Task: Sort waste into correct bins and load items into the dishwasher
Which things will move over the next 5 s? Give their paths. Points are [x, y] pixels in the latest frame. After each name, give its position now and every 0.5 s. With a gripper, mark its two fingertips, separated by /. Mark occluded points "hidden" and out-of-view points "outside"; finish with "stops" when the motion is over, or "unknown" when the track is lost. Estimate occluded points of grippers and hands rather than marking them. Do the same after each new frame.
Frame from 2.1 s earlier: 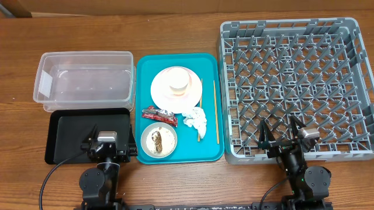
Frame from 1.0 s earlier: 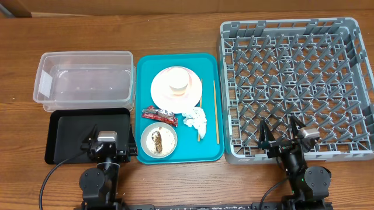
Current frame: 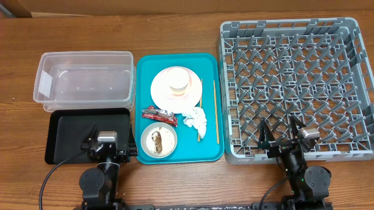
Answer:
robot's left gripper: [98, 125]/[130, 126] [98, 125]/[130, 126] [98, 125]/[130, 126] [98, 125]/[130, 126] [95, 125]/[127, 124] [88, 128]/[124, 128] [107, 110]/[138, 108] [125, 110]/[125, 110] [148, 123]/[148, 123] [173, 130]/[174, 130] [176, 139]/[180, 139]

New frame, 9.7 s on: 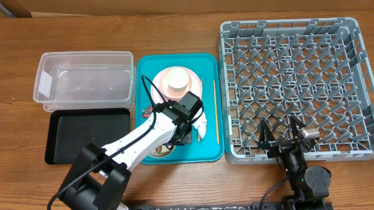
small white bowl: [159, 140] [159, 140] [159, 140] [157, 139] [154, 137] [144, 133] [96, 125] [78, 127] [79, 123] [83, 116] [86, 110]
white rice: [160, 141] [160, 141] [160, 141] [158, 140] [154, 139] [144, 135] [95, 128] [76, 131] [79, 133] [86, 135] [92, 137]
brown food scrap: [157, 141] [157, 141] [157, 141] [155, 141] [152, 140] [146, 135] [94, 129] [76, 135] [76, 141] [79, 148] [81, 154]
robot's left gripper: [174, 139]/[178, 139] [174, 139]/[177, 139] [174, 138]/[178, 138] [174, 140]/[174, 140] [171, 140]/[171, 140] [167, 133]/[167, 133] [107, 112]/[107, 112] [80, 118]/[80, 118] [78, 116]/[79, 116] [82, 113]/[82, 113] [80, 109]/[80, 109]

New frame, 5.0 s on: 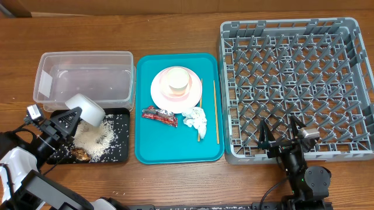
small white bowl: [86, 110] [87, 111] [90, 113] [110, 118] [128, 126] [144, 133] [160, 141] [163, 142] stops
robot's left gripper: [80, 109]/[80, 109] [81, 109]/[81, 109] [82, 110]/[82, 110] [104, 114]/[104, 114] [150, 126]/[150, 126] [178, 141]/[178, 141] [171, 146]/[181, 145] [157, 111]/[168, 108] [143, 116]/[154, 105] [151, 118]/[160, 107] [153, 116]/[162, 106]

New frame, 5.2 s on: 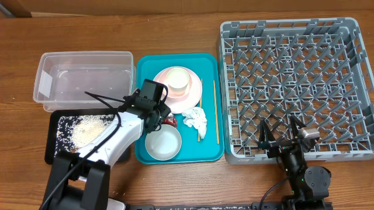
red foil wrapper: [160, 116] [160, 116] [152, 106] [143, 95] [102, 90] [83, 90] hidden [87, 85] stops
robot's left gripper: [156, 118]/[163, 110] [159, 116]/[162, 112] [159, 108]/[161, 106] [135, 90]/[136, 88] [82, 88]/[82, 85] [74, 91]/[76, 80] [81, 75]/[88, 62] [161, 93]/[178, 88] [190, 99]/[209, 101] [191, 106]/[208, 110] [191, 113]/[209, 117]

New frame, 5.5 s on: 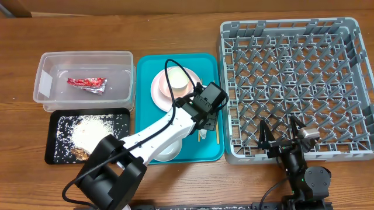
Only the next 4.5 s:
crumpled white napkin: [196, 121] [198, 122] [199, 122] [197, 120] [186, 109] [162, 103] [135, 98] [108, 93] stops
robot's left gripper: [191, 115]/[210, 118] [190, 121]/[207, 123] [193, 121]/[204, 123] [199, 121]/[199, 121] [190, 107]/[190, 107] [122, 83]/[122, 83] [92, 81]/[93, 80] [76, 88]/[101, 73] [52, 73]/[80, 50] [30, 86]/[56, 59]

